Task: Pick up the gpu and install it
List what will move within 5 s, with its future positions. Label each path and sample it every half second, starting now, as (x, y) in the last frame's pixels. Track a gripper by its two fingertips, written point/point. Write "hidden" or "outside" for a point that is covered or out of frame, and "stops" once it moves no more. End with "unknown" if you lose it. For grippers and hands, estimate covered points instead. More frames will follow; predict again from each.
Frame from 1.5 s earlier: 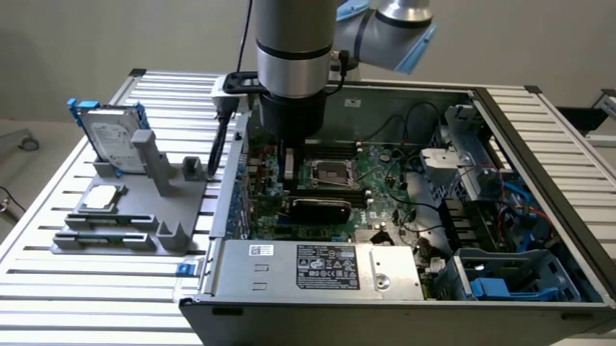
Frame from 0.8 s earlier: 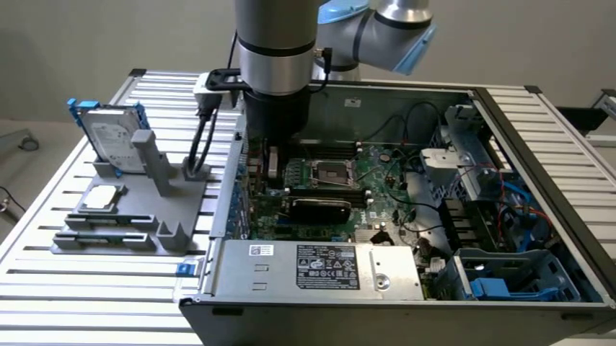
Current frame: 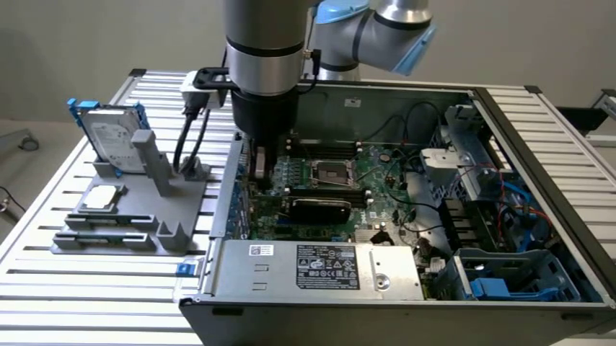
gripper: (266, 187)/(266, 187) (262, 186)/(262, 186) (260, 182)/(260, 182) (259, 182)/(259, 182) (256, 183)/(256, 183) (253, 183)/(253, 183) (251, 181)/(251, 182) (252, 182)/(252, 182) (253, 183)/(253, 183) stops

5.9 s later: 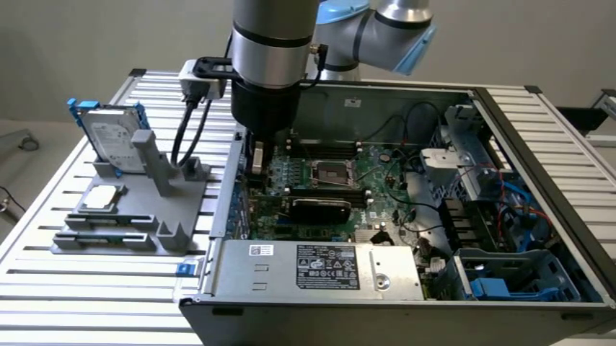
gripper: (257, 185)/(257, 186) (256, 185)/(256, 185) (255, 184)/(255, 184) (255, 183)/(255, 184) (253, 183)/(253, 183) (252, 183)/(252, 183) (252, 183)/(252, 183) (253, 183)/(253, 183) (262, 182)/(262, 183) (276, 181)/(276, 181) (287, 179)/(287, 179)

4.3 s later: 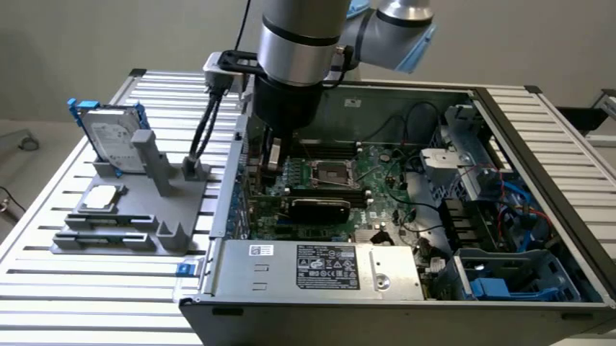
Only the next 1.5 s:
gripper: (270, 182)/(270, 182) (284, 179)/(284, 180) (291, 177)/(291, 177) (292, 177)/(292, 177)

